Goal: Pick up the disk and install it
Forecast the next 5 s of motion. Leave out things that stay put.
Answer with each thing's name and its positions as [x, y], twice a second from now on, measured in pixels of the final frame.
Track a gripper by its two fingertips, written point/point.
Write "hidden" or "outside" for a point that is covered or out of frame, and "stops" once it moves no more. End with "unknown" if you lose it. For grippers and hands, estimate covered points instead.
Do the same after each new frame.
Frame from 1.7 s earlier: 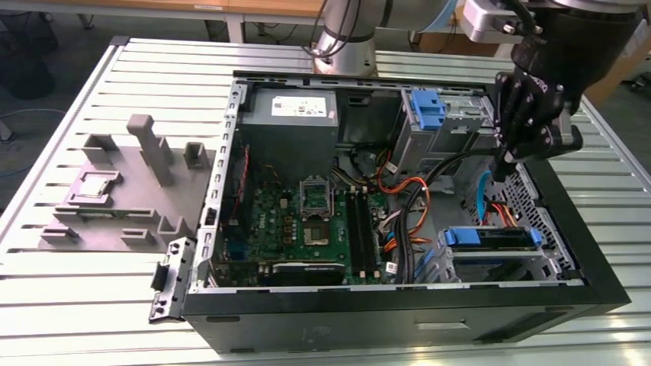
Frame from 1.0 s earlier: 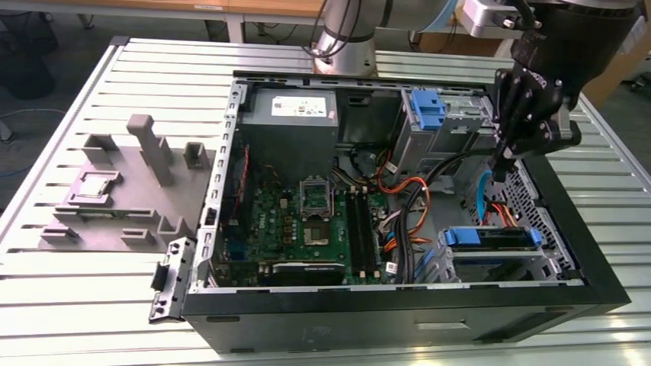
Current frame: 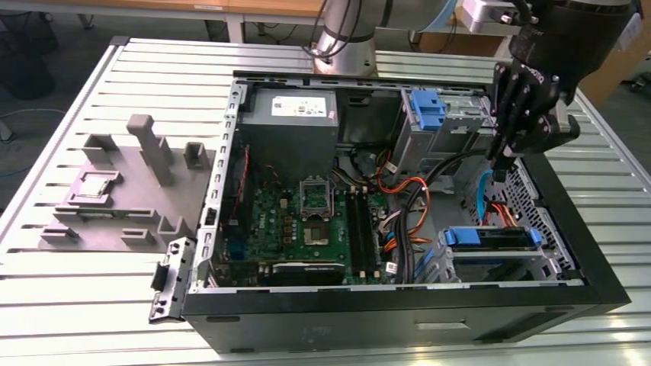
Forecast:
gripper: [498, 158]/[502, 166] [497, 163]/[502, 171] [499, 169]/[503, 176] [496, 174]/[501, 182] [495, 179]/[499, 187] [496, 182]/[498, 185] [496, 182]/[498, 185] [496, 182]/[498, 185] [494, 180]/[496, 183] [492, 180]/[494, 183] [493, 187]/[495, 191]

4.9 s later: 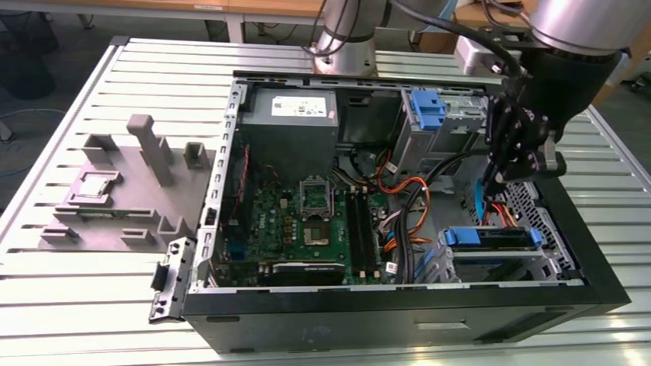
gripper: [493, 186]/[495, 190] [493, 188]/[494, 192] [493, 187]/[495, 191] [492, 190]/[493, 194] [494, 198]/[496, 203] [496, 204]/[498, 209] [499, 210]/[501, 215] [500, 214]/[502, 219] [500, 215]/[503, 220] stops

